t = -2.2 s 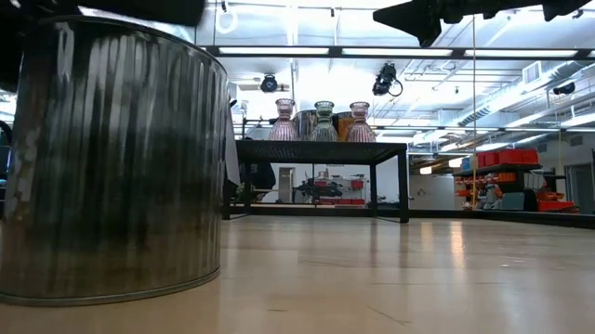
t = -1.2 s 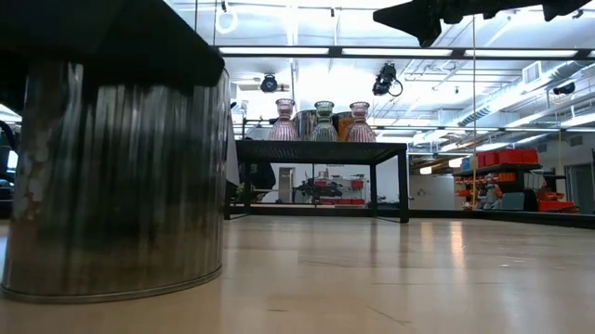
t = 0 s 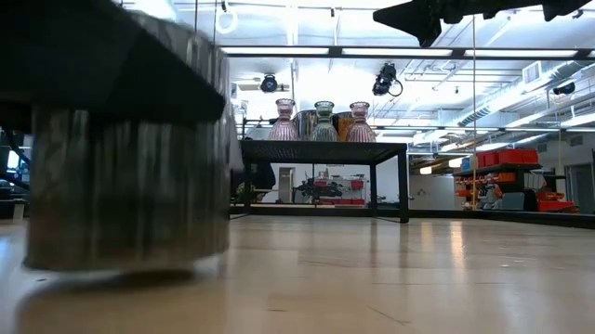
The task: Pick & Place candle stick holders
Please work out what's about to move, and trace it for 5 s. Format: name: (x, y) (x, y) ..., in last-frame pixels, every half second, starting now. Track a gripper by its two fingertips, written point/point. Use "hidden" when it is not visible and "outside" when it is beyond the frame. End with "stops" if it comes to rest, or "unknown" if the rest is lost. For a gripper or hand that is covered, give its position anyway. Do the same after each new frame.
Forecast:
ribbed metal cup: (129, 142) (213, 97) (276, 55) (258, 36) (243, 53) (252, 76) (258, 99) (263, 118) stops
left gripper: (224, 106)/(149, 107) (283, 67)/(207, 71) (324, 32)/(251, 37) (293, 18)/(240, 20) (271, 43)/(228, 39) (274, 68)/(238, 63) (278, 90)/(246, 86) (282, 108)/(253, 105) (283, 109)/(255, 107) (281, 112)/(253, 109) (277, 116)/(249, 111)

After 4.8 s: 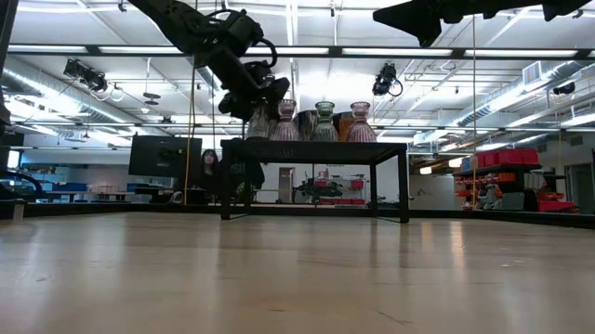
ribbed metal cup: (261, 121) (259, 120) (259, 118) (257, 115) (251, 109) (239, 113) (242, 119) (249, 121) (254, 123) (258, 125) (259, 125)
left gripper: (279, 116)/(250, 111) (275, 115)/(247, 110) (274, 112)/(247, 107) (273, 106)/(245, 101) (270, 99)/(239, 95) (257, 105)/(227, 102) (259, 111)/(232, 110) (265, 113)/(238, 114) (267, 117)/(242, 118) (270, 120)/(246, 122) (271, 121)/(246, 122)

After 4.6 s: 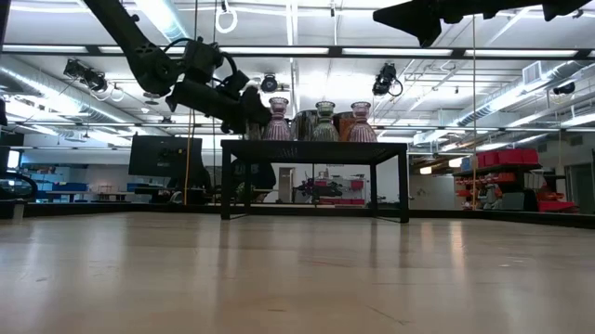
left gripper: (271, 121)/(246, 122) (271, 121)/(246, 122) (272, 117)/(248, 118) (274, 113)/(250, 114) (274, 114)/(249, 114) (273, 113)/(248, 114) (272, 109)/(247, 109) (270, 94)/(252, 86) (268, 80)/(258, 64) (269, 55)/(267, 33) (228, 42)/(222, 19)

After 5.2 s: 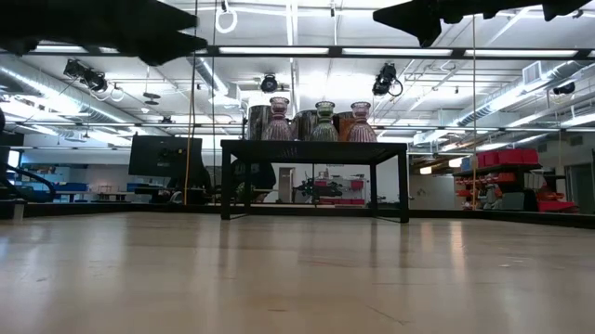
left gripper: (207, 44)/(198, 20) (175, 42)/(153, 20) (175, 96)/(150, 77) (175, 96)/(150, 77) (173, 87)/(152, 68) (168, 63)/(160, 40) (167, 62)/(161, 39) (167, 66)/(164, 45) (168, 64)/(163, 42) stops
right gripper: (373, 17)/(375, 13) (373, 17)/(375, 13) (373, 17)/(375, 13) (387, 32)/(395, 22) (426, 64)/(446, 43) (456, 71)/(474, 51) (468, 34)/(489, 6) stops

